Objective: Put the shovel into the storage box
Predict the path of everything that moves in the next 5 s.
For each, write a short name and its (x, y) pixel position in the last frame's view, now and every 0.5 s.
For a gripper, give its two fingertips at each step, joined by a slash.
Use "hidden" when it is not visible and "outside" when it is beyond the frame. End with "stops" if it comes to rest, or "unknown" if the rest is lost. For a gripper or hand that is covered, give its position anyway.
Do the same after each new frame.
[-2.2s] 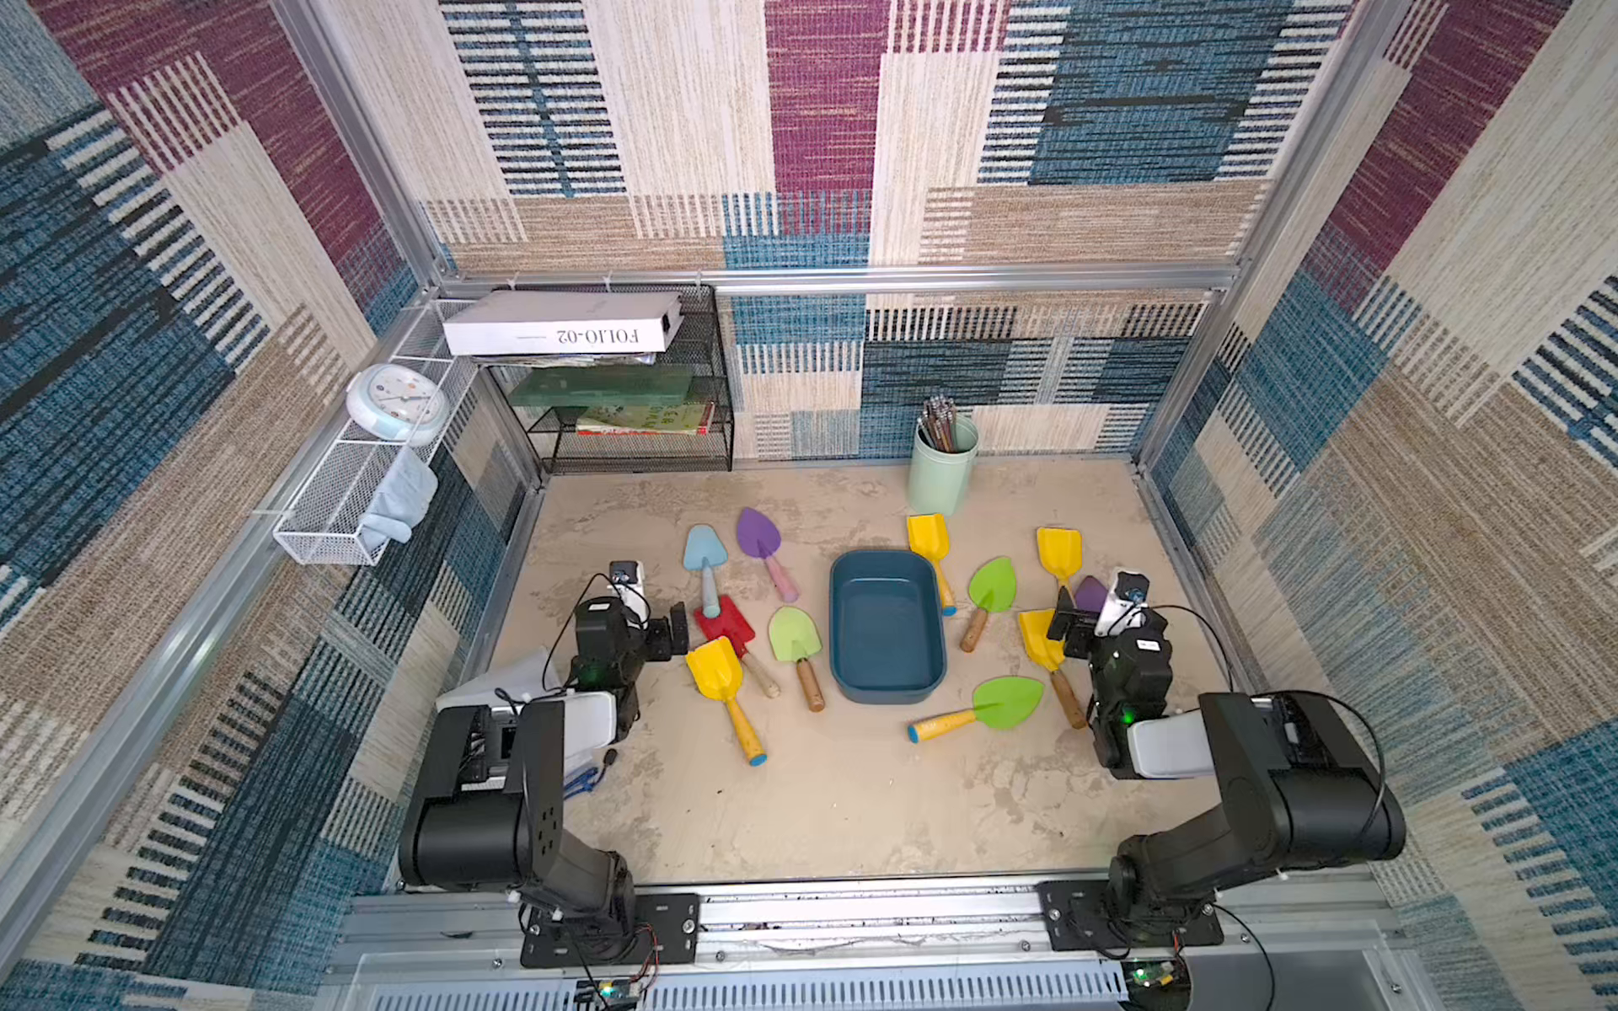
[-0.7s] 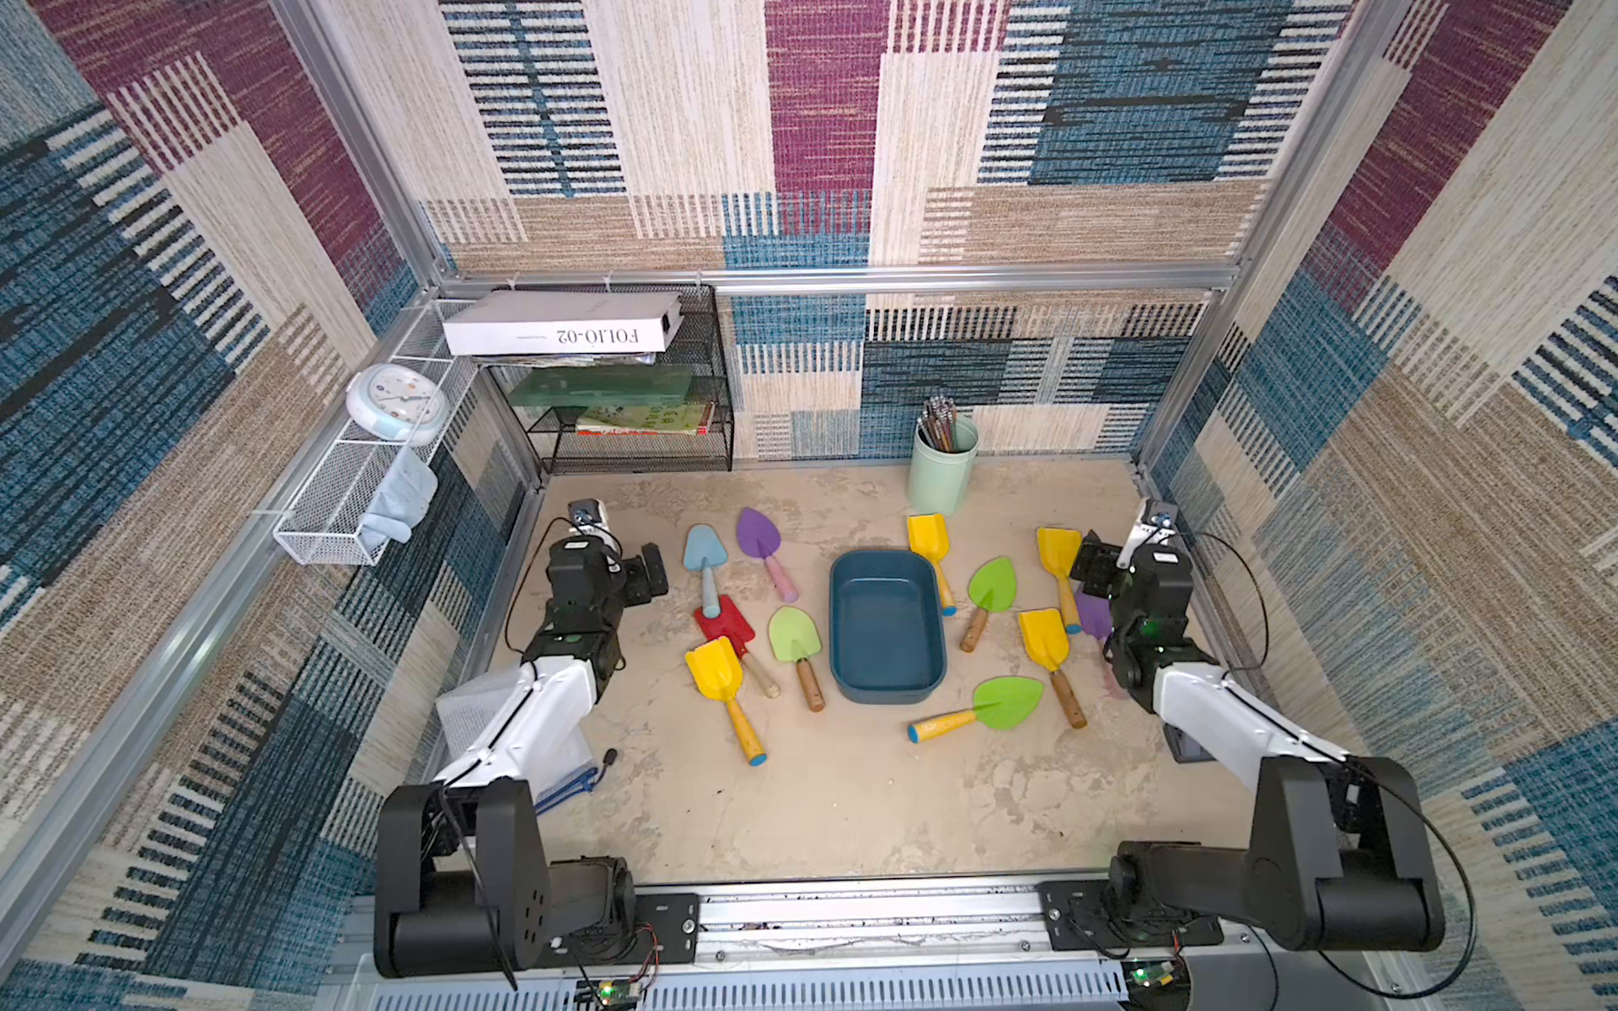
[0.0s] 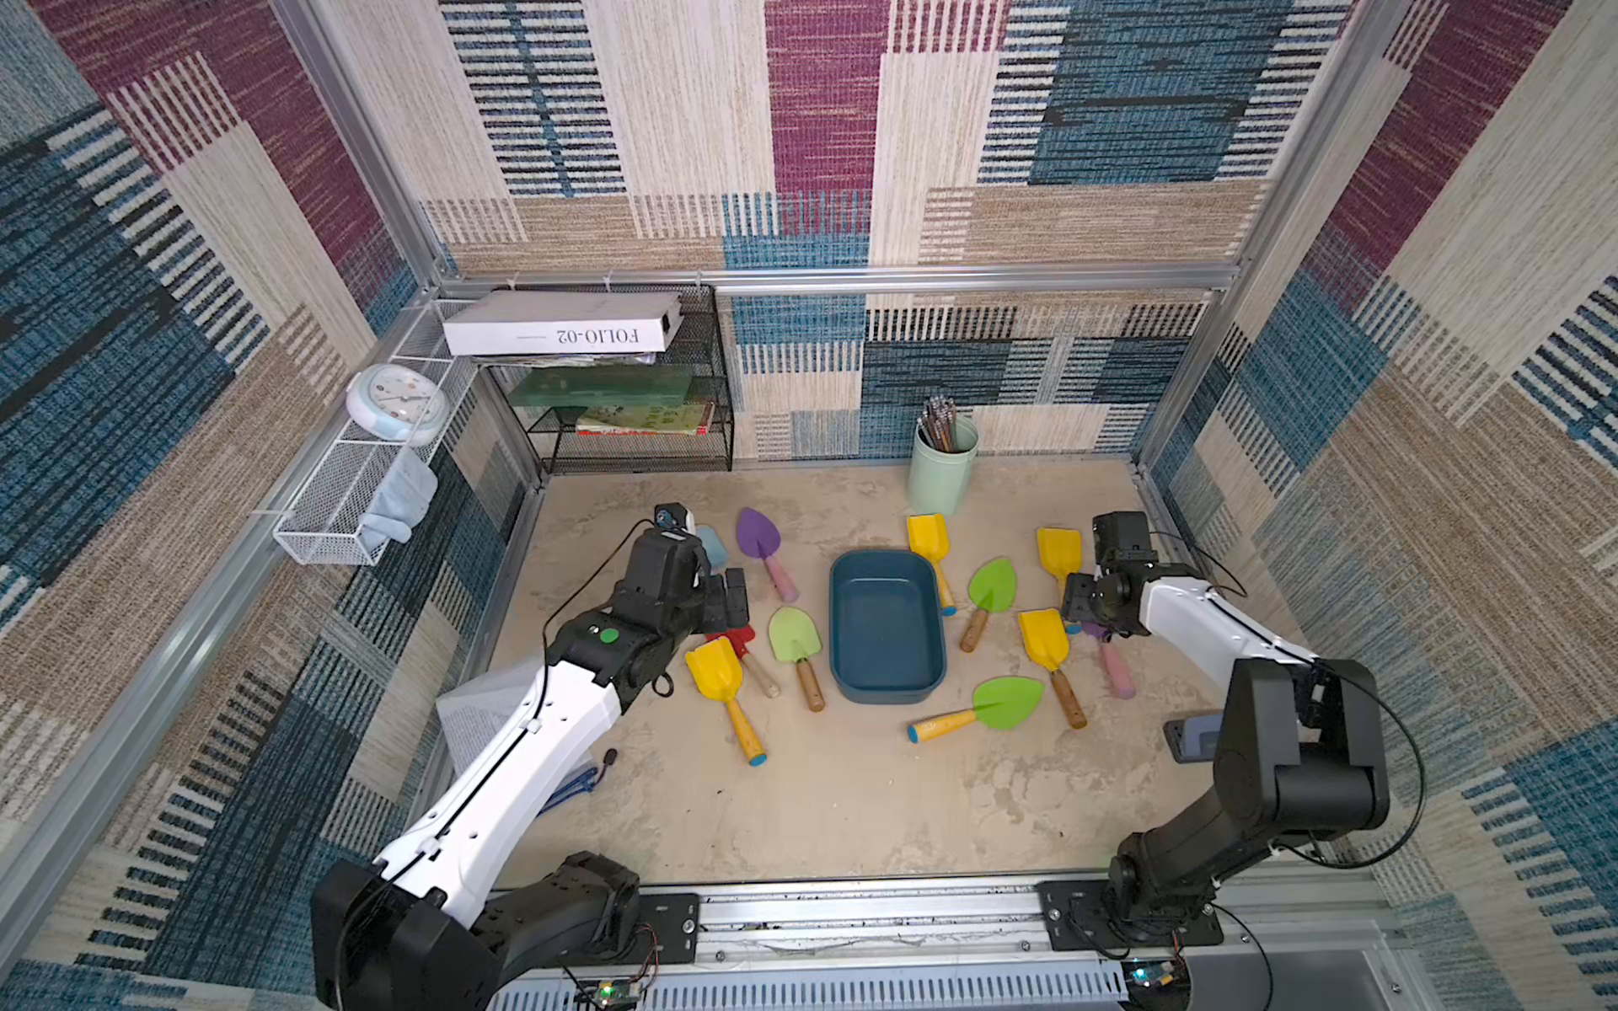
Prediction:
purple shovel with pink handle: (1102, 632) (1102, 632) (1102, 632) (1104, 632) (1103, 608) (1069, 544) (966, 548) (933, 545) (934, 539) (925, 538) (896, 559)
robot's left gripper: (669, 588)/(739, 582) (710, 619)/(780, 616) (731, 647)/(801, 645) (747, 653)/(816, 652) (773, 641)/(840, 645) (846, 573)/(907, 582) (885, 554)/(940, 559) (898, 544)/(939, 546) (926, 532)/(926, 532) (907, 538)/(908, 538) (887, 552)/(888, 552)
robot's right gripper: (1078, 605)/(1126, 614) (1095, 633)/(1142, 641) (1090, 662)/(1134, 668) (1101, 668)/(1120, 670) (1120, 648)/(1135, 651) (1064, 586)/(1079, 585) (972, 595)/(986, 591) (943, 592)/(956, 587) (940, 591)/(953, 587) (927, 591)/(966, 578) (957, 583)/(1006, 568)

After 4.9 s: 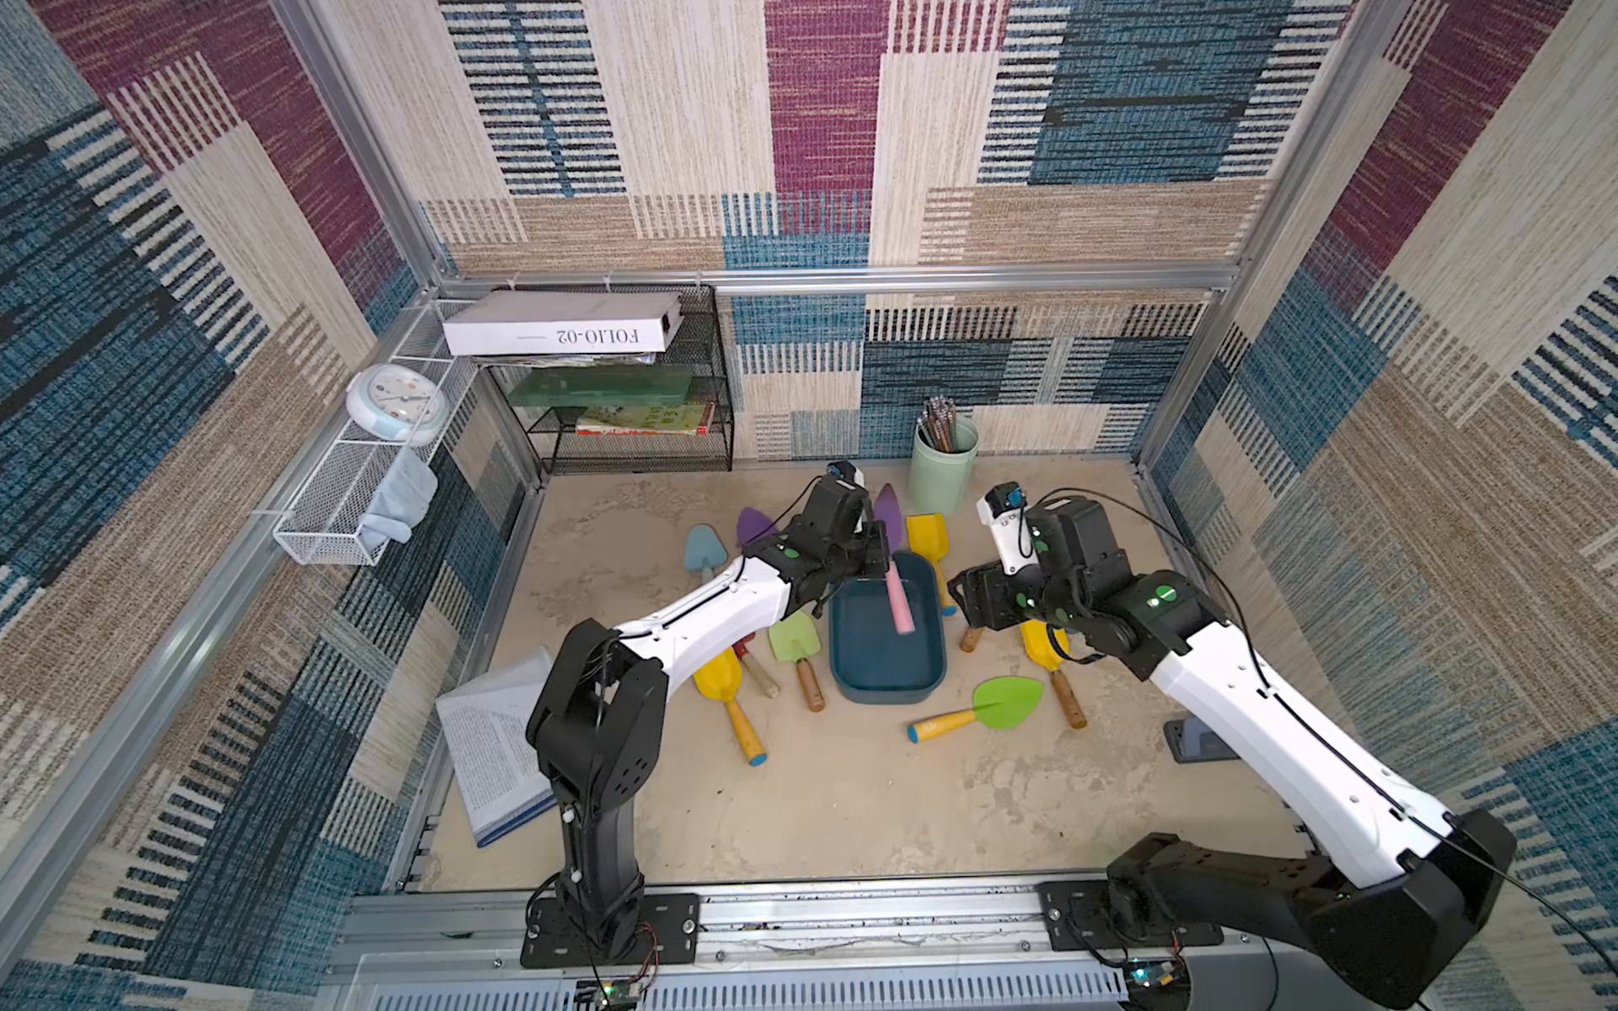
purple shovel with pink handle: (892, 548) (905, 593) (902, 613) (901, 620) stops
robot's left gripper: (881, 543)/(882, 543) (895, 584)/(896, 584) (889, 603)/(890, 603) (891, 612)/(892, 612) (881, 619)/(896, 616) (867, 613)/(906, 608) (886, 572)/(931, 570) (884, 574)/(934, 578) stops
robot's right gripper: (951, 586)/(1001, 571) (960, 594)/(1009, 578) (959, 601)/(1007, 585) (955, 604)/(1002, 589) (957, 607)/(1004, 591) (965, 609)/(1014, 594) (1050, 614)/(1099, 616) (1056, 589)/(1093, 593) (1052, 598)/(1079, 600) (1056, 598)/(1066, 599) (1067, 576)/(1080, 578)

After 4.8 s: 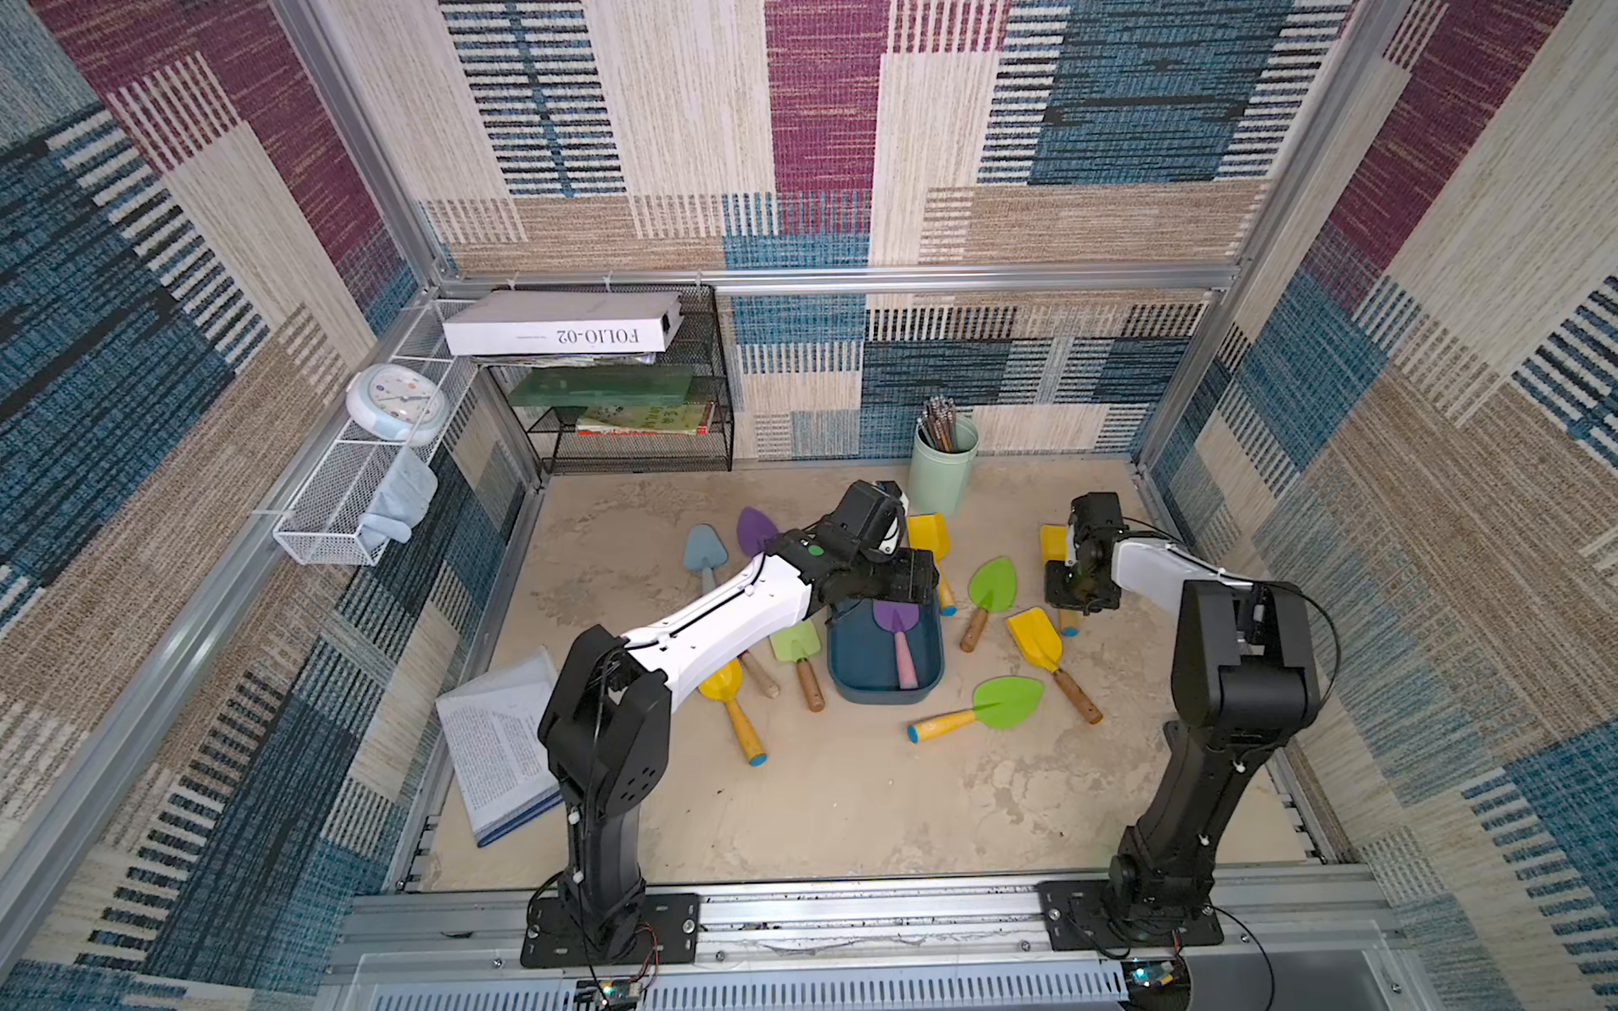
yellow shovel with blue-tipped handle: (1059, 569) (1026, 541) (982, 561) (965, 572) (961, 572) (951, 580) (920, 592) (888, 594) (890, 613) stops
robot's left gripper: (889, 576)/(938, 580) (915, 576)/(962, 582) (923, 565)/(963, 566) (929, 554)/(950, 553) (941, 548)/(945, 547) (938, 549)/(940, 549) (912, 543)/(914, 543) (873, 557)/(874, 558) (875, 575)/(877, 575) (876, 590)/(877, 590) (864, 594)/(888, 594)
robot's right gripper: (1061, 599)/(1072, 600) (1027, 577)/(1040, 577) (975, 601)/(987, 599) (968, 612)/(980, 610) (961, 611)/(973, 610) (944, 600)/(978, 596) (972, 569)/(1017, 566) (975, 577)/(1020, 573) (975, 587)/(1019, 583) stops

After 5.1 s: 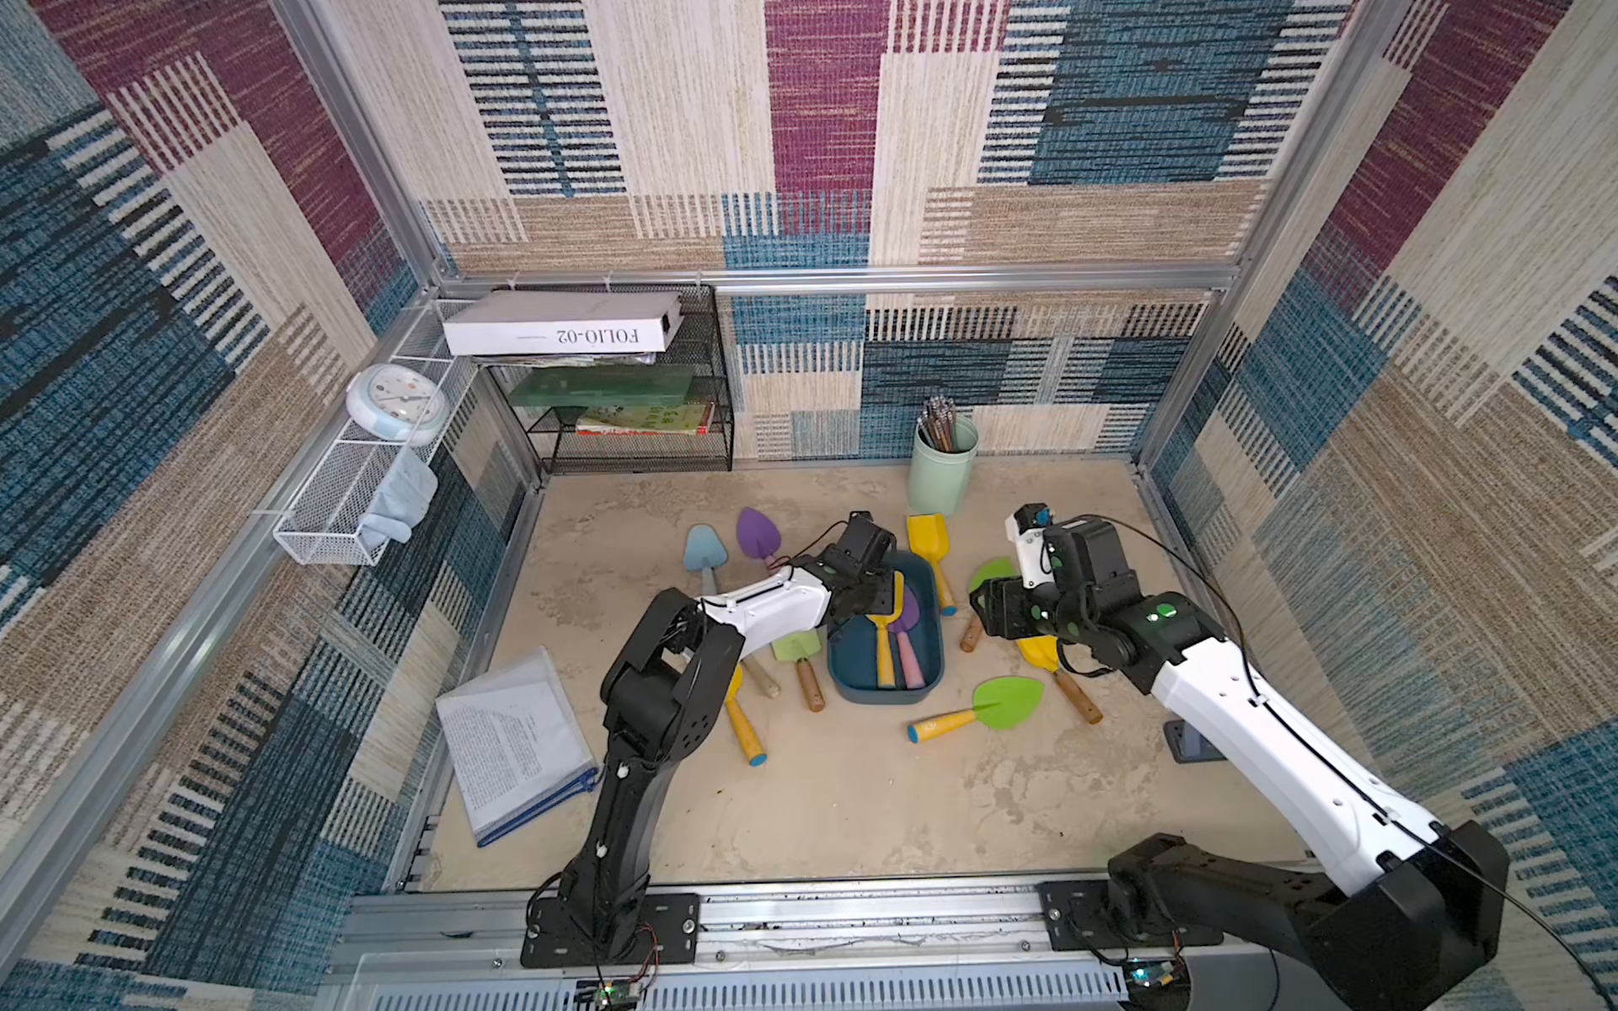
yellow shovel with wooden handle: (1049, 660) (1049, 660) (1049, 660) (1049, 660) (1049, 660) (1048, 661) (1045, 662) (1049, 616) (1034, 563) (1009, 555) (984, 554)
robot's left gripper: (861, 591)/(890, 592) (860, 581)/(895, 582) (863, 575)/(903, 580) (866, 578)/(908, 585) (872, 582)/(913, 590) (872, 581)/(914, 589) (874, 579)/(916, 588) (882, 595)/(923, 604) (916, 590)/(953, 600) (938, 553)/(976, 562) (934, 551)/(964, 557)
robot's right gripper: (973, 598)/(1017, 593) (990, 609)/(1036, 605) (1034, 644)/(1073, 632) (1052, 679)/(1085, 660) (1056, 702)/(1086, 682) (1064, 710)/(1089, 695) (1069, 709)/(1080, 703) (1073, 659)/(1086, 652) (1036, 611)/(1049, 607) (984, 613)/(996, 608) (968, 609)/(981, 604)

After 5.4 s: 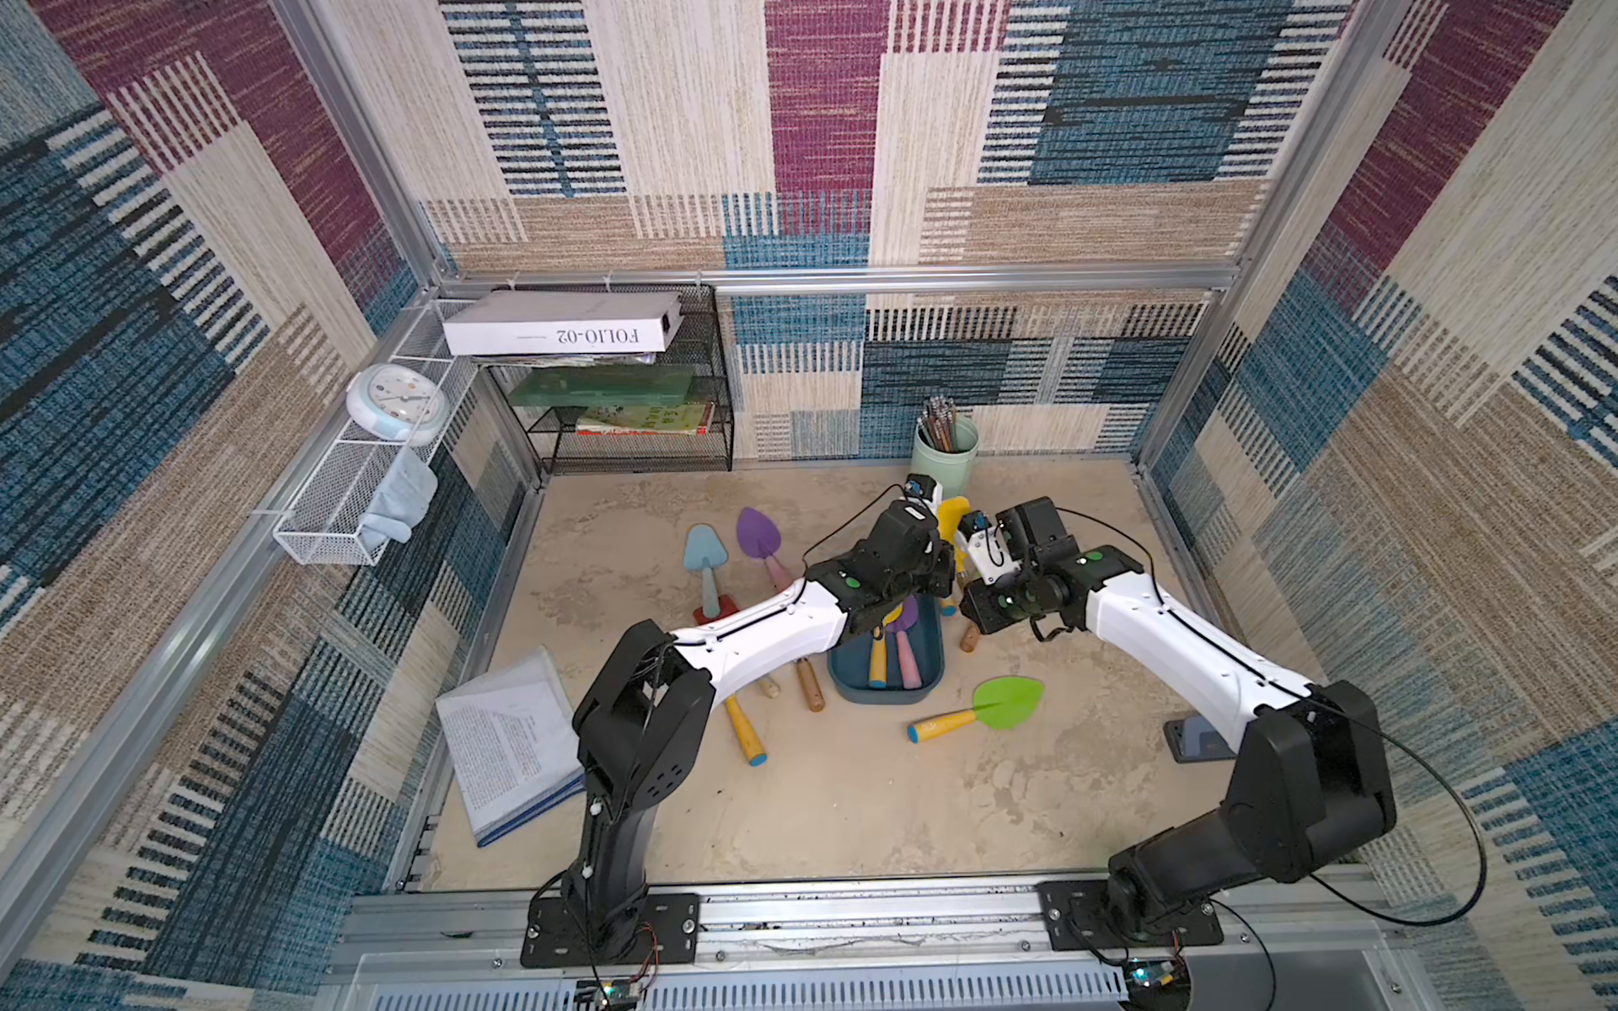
yellow shovel with wooden handle: (963, 554) (957, 558) (952, 563) (931, 570) (908, 579) (903, 607) (900, 612) stops
robot's left gripper: (940, 548)/(953, 551) (948, 543)/(950, 543) (941, 548)/(943, 549) (930, 538)/(932, 538) (892, 568)/(894, 568) (885, 592)/(886, 592) (885, 599)/(887, 599) (877, 608)/(887, 608) (863, 601)/(896, 602) (862, 587)/(900, 589) (858, 581)/(899, 586)
robot's right gripper: (964, 609)/(976, 604) (961, 604)/(974, 600) (955, 602)/(976, 594) (971, 600)/(994, 589) (990, 606)/(1016, 594) (989, 614)/(1015, 601) (985, 615)/(1010, 602) (981, 616)/(1007, 603) (991, 611)/(1020, 602) (984, 624)/(1016, 625) (969, 630)/(1003, 637)

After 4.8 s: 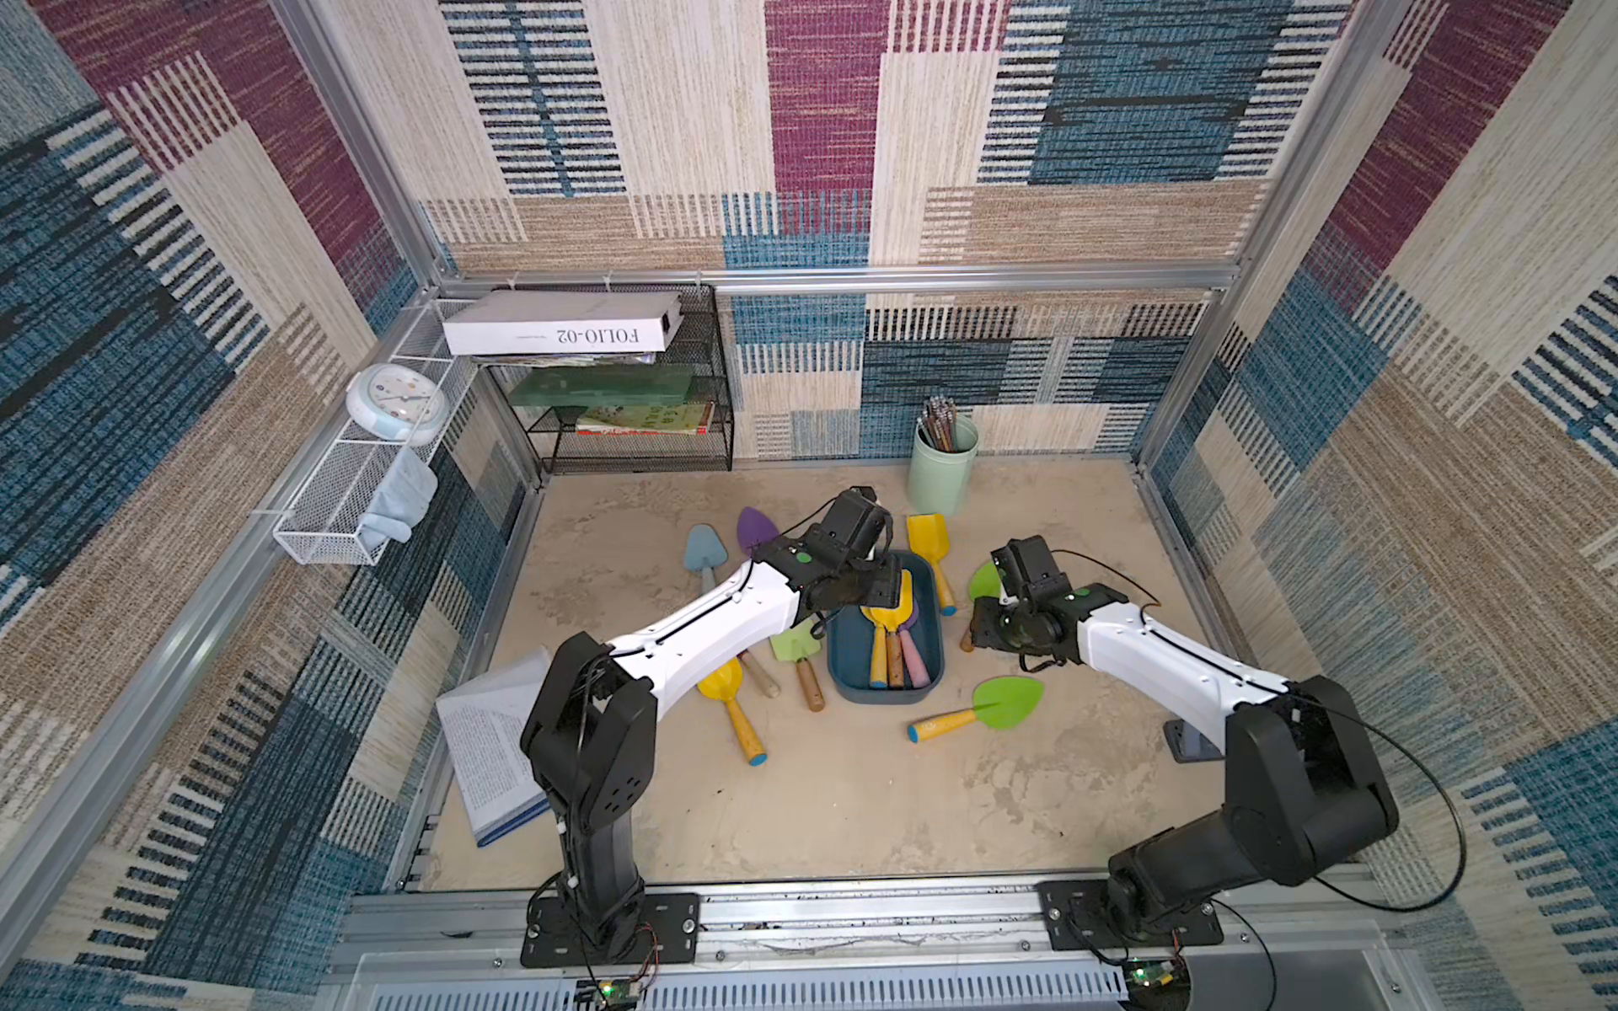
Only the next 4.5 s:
green shovel with wooden handle: (988, 599) (987, 599) (980, 599) (982, 583) (976, 561) (954, 568) (947, 574) (940, 572) (921, 566) (905, 561)
robot's left gripper: (859, 578)/(900, 582) (855, 581)/(898, 588) (858, 579)/(901, 586) (875, 581)/(916, 586) (900, 581)/(939, 582) (913, 569)/(947, 568) (924, 562)/(938, 560) (936, 556)/(938, 556) (921, 559)/(923, 559) (893, 541)/(894, 541)
robot's right gripper: (975, 626)/(1008, 631) (963, 633)/(996, 640) (971, 633)/(988, 638) (981, 625)/(995, 627) (986, 606)/(1000, 605) (965, 619)/(978, 617) (956, 625)/(968, 623) (954, 629)/(966, 626) (950, 615)/(979, 609) (958, 621)/(988, 612)

